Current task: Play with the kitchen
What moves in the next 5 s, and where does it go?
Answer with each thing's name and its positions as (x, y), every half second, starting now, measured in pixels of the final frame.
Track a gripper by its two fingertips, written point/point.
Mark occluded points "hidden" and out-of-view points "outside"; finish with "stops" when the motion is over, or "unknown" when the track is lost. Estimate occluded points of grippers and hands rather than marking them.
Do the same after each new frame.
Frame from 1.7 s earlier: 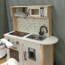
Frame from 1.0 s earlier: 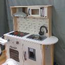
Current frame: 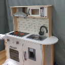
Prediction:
gripper: (1, 33)/(6, 34) (3, 30)/(7, 31) (7, 28)/(11, 28) (11, 26)/(15, 27) (15, 24)/(19, 25) (18, 23)/(22, 24) (20, 21)/(25, 22) (22, 19)/(27, 19) (25, 17)/(29, 17) (26, 16)/(30, 16) (27, 15)/(32, 15)

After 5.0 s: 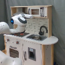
gripper: (27, 15)/(32, 15) (28, 14)/(32, 15) (27, 14)/(31, 14) (29, 14)/(29, 14) (29, 14)/(29, 14) (27, 14)/(32, 14) (27, 13)/(31, 14) (29, 14)/(29, 14) (28, 14)/(28, 14) (27, 14)/(27, 14) (27, 14)/(27, 14)

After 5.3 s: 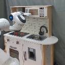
gripper: (27, 14)/(27, 14) (23, 12)/(29, 12) (18, 8)/(23, 8) (13, 6)/(19, 7) (10, 5)/(16, 6) (8, 5)/(14, 7) (8, 6)/(14, 8) (9, 6)/(14, 9) (9, 6)/(14, 10) (9, 6)/(14, 10) (9, 6)/(14, 11)

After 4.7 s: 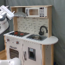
gripper: (9, 6)/(14, 11) (9, 6)/(14, 11) (9, 6)/(13, 11) (9, 6)/(13, 11) (10, 6)/(13, 11) (11, 6)/(15, 12) (14, 7)/(17, 12) (17, 7)/(19, 12) (18, 7)/(21, 12) (19, 8)/(20, 10) (20, 9)/(20, 9)

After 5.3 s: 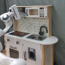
gripper: (22, 10)/(22, 10) (25, 12)/(25, 12) (27, 12)/(27, 12) (29, 12)/(29, 12) (29, 14)/(29, 14) (30, 14)/(30, 14) (30, 15)/(30, 15) (29, 14)/(29, 14) (27, 13)/(27, 13) (26, 11)/(26, 15) (23, 10)/(24, 16)

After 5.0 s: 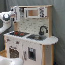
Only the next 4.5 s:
gripper: (23, 10)/(24, 16) (16, 11)/(18, 17) (12, 13)/(14, 19) (10, 15)/(13, 21) (9, 19)/(12, 24) (7, 22)/(10, 27) (5, 24)/(8, 29) (3, 28)/(6, 32) (3, 31)/(6, 34) (2, 35)/(6, 38)

